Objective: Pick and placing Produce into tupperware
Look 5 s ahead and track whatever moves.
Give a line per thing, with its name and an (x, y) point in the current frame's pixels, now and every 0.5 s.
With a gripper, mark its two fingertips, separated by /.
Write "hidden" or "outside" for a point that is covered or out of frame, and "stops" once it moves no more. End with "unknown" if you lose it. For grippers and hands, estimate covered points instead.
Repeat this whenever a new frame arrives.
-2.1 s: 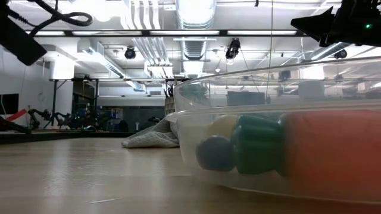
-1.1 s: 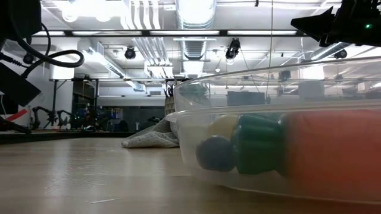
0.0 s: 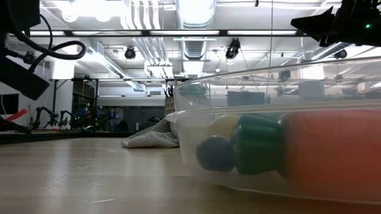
light green toy vegetable: hidden (61, 102) (171, 69) (230, 53) (263, 25) (276, 35) (291, 79) (298, 110) stops
clear plastic container: (285, 130) (285, 130) (286, 130) (292, 129) (300, 128) stops
robot's left gripper: outside (47, 122)/(50, 123) (184, 80)/(193, 65) (246, 78)/(260, 56) (272, 43)/(289, 12) (286, 69)/(306, 38) (288, 71)/(320, 11) outside outside outside outside
robot's right gripper: (290, 22)/(290, 22) (290, 22)/(290, 22) (291, 22)/(291, 22) (291, 22)/(291, 22) (291, 22)/(291, 22) (290, 22)/(290, 22) (290, 22)/(290, 22) (290, 23)/(290, 23) (288, 31)/(288, 31) (287, 35)/(287, 35) (286, 42)/(286, 42)

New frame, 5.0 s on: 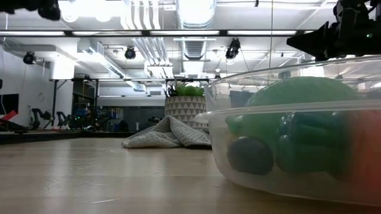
robot's left gripper: outside (80, 19)/(80, 19) (83, 41)/(83, 41) (89, 50)/(89, 50) (89, 54)/(89, 54) (87, 53)/(87, 53) stops
robot's right gripper: (286, 42)/(286, 42) (286, 42)/(286, 42) (286, 41)/(286, 41) (298, 26)/(298, 26) (300, 58)/(300, 58) (297, 53)/(297, 53) (297, 55)/(297, 55) stops

